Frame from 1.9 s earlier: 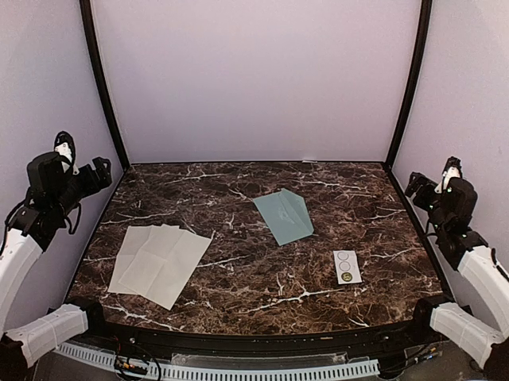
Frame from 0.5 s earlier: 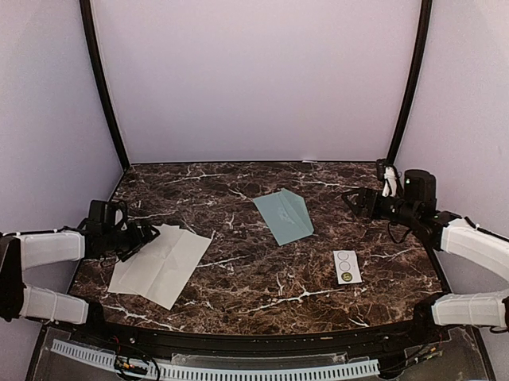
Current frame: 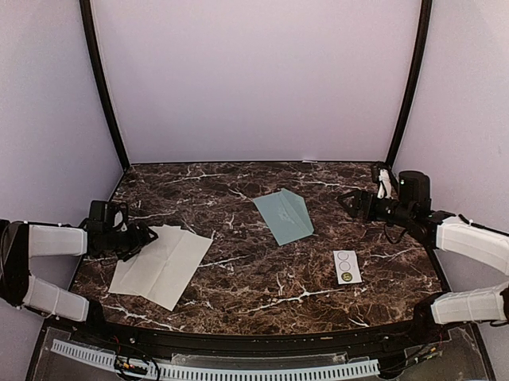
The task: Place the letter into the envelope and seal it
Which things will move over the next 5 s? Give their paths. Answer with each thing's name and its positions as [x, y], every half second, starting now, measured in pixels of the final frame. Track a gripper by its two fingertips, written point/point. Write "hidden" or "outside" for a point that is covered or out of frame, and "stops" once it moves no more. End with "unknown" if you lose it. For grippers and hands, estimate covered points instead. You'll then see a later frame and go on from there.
cream letter with cross creases: [167, 264] [170, 265] [177, 268] [189, 273] [209, 274] [217, 272] stops
off-white sheet with single crease: [146, 260] [148, 260] [152, 262] [164, 263] [186, 258] [200, 253] [200, 253] [200, 253] [202, 252] [205, 252] [207, 252]
robot's left gripper: [141, 248]/[157, 235] [144, 250]/[156, 242] [150, 252]/[157, 246] [166, 257]/[173, 251] [193, 252]/[199, 249] [187, 235]/[202, 229] [160, 273]/[177, 264] [165, 281]/[178, 272] [168, 279]/[179, 272] stops
robot's right gripper: [338, 198]/[359, 201] [337, 200]/[357, 203] [325, 204]/[345, 205] [296, 217]/[317, 213] [281, 225]/[302, 220] [283, 215]/[304, 214] [270, 235]/[290, 234] [254, 242]/[270, 242] [247, 251]/[263, 251] [246, 253]/[261, 253] [243, 252]/[257, 253]

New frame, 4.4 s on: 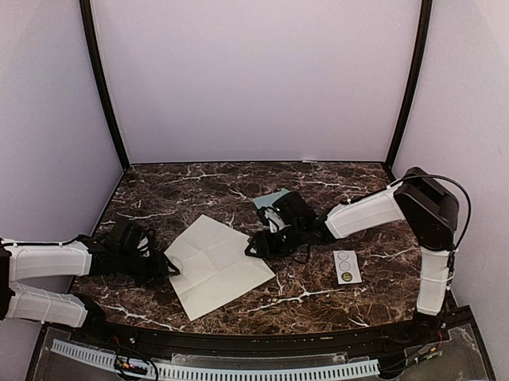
cream letter with cross creases: [219, 271] [218, 272] [216, 273] [215, 274] [212, 273] [207, 270] [203, 268] [202, 266] [202, 264] [205, 260] [232, 259]
robot's left gripper: [168, 279]/[179, 272] [170, 280]/[180, 274] [174, 279]/[184, 273] [174, 278]/[183, 273] [174, 278]/[183, 273] [174, 279]/[183, 273] [176, 279]/[185, 274] [176, 279]/[185, 274] [176, 279]/[185, 274] [175, 277]/[184, 272] [160, 239]/[174, 232]
robot's right gripper: [246, 253]/[261, 253] [244, 252]/[258, 253] [243, 255]/[254, 257] [247, 259]/[252, 261] [245, 256]/[247, 256] [241, 255]/[242, 256] [233, 252]/[235, 253] [225, 248]/[228, 250] [223, 247]/[226, 249] [223, 247]/[223, 247] [258, 188]/[258, 188]

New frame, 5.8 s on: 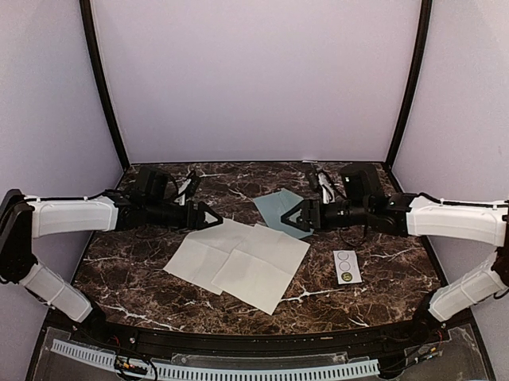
cream letter with cross creases: [262, 266] [262, 266] [262, 266] [262, 266] [261, 266] [260, 265] [259, 263] [259, 262] [252, 215] [253, 191] [258, 178]
robot's left gripper: [208, 225]/[222, 221] [222, 246]/[236, 242] [229, 245]/[241, 242] [231, 249]/[242, 246] [235, 251]/[245, 248] [239, 251]/[247, 246] [241, 250]/[246, 247] [243, 248]/[243, 248] [241, 209]/[241, 208] [243, 171]/[243, 171] [236, 167]/[236, 167]
robot's right gripper: [283, 219]/[298, 221] [291, 256]/[309, 263] [286, 264]/[304, 272] [282, 267]/[300, 275] [278, 265]/[296, 273] [277, 265]/[294, 273] [275, 264]/[293, 272] [274, 264]/[292, 272] [281, 238]/[298, 245] [291, 216]/[301, 218] [289, 209]/[295, 208]

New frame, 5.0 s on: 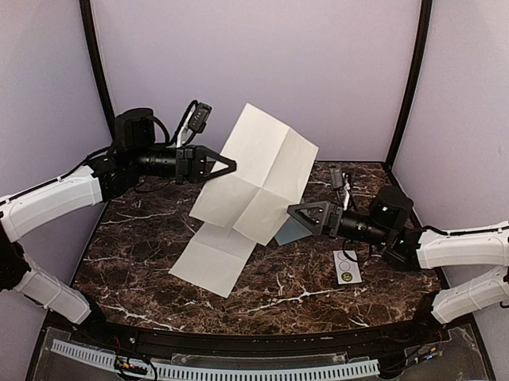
cream letter with cross creases: [258, 178] [257, 183] [256, 186] [256, 188] [258, 189] [263, 187] [255, 198] [248, 220] [248, 226] [246, 232] [246, 234]
robot's left gripper: [236, 167]/[236, 167] [235, 172]/[235, 172] [235, 172]/[235, 172] [235, 172]/[235, 172] [237, 175]/[236, 178] [239, 187]/[239, 188] [238, 193]/[238, 194] [238, 199]/[238, 199] [239, 206]/[239, 206] [239, 212]/[239, 213] [238, 212]/[238, 213]
robot's right gripper: [289, 209]/[295, 208] [283, 199]/[282, 197] [280, 201]/[280, 200] [280, 200]/[280, 200] [280, 199]/[280, 199] [288, 194]/[288, 194] [302, 194]/[305, 198] [303, 181]/[316, 179] [269, 206]/[279, 197] [258, 219]/[262, 212] [258, 223]/[259, 221]

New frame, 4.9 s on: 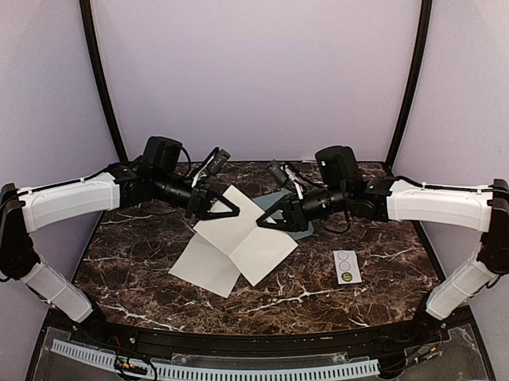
cream letter with cross creases: [246, 235] [248, 230] [247, 231] [246, 234] [245, 235] [243, 229] [239, 218] [236, 207] [239, 207] [244, 200] [244, 201]
robot's left gripper: [238, 213]/[238, 213] [237, 208]/[239, 211] [216, 176]/[224, 184] [230, 192]/[232, 199] [235, 203]/[235, 204] [226, 192]/[226, 192] [216, 177]/[216, 177] [216, 176]/[216, 176] [216, 176]/[216, 176] [217, 178]/[216, 181] [194, 152]/[196, 157]
robot's right gripper: [258, 223]/[259, 221] [259, 221]/[259, 221] [259, 222]/[259, 221] [257, 226]/[257, 226] [257, 227]/[257, 226] [261, 225]/[267, 219] [263, 217]/[271, 213] [264, 204]/[267, 203] [265, 203]/[265, 203] [269, 197]/[269, 197] [271, 200]/[271, 200]

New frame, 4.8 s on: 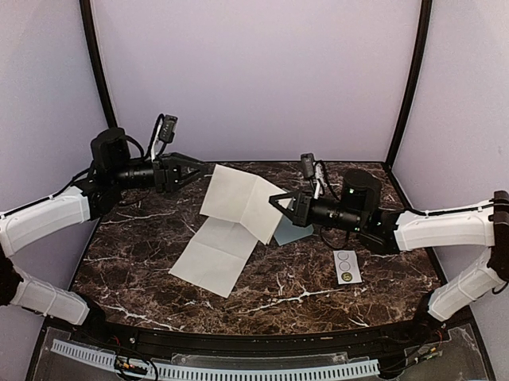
cream letter with cross creases: [247, 200] [238, 202] [234, 208] [237, 205] [243, 223] [247, 225] [247, 223] [246, 213] [236, 199] [238, 204] [241, 206]
robot's left gripper: [207, 166]/[206, 170] [184, 153]/[192, 153] [201, 174]/[209, 175] [225, 190]/[226, 196] [231, 198]/[231, 203] [236, 203]/[235, 206] [236, 204]/[236, 205] [236, 203]/[236, 203] [223, 184]/[223, 184] [225, 187]/[225, 187] [228, 191]/[228, 193]
robot's right gripper: [270, 199]/[271, 199] [264, 198]/[264, 198] [260, 201]/[260, 201] [260, 196]/[260, 196] [254, 208]/[254, 208] [252, 208]/[252, 208] [252, 208]/[252, 208] [266, 199]/[269, 198] [277, 190]/[282, 187] [252, 207]/[259, 203] [244, 198]/[244, 198]

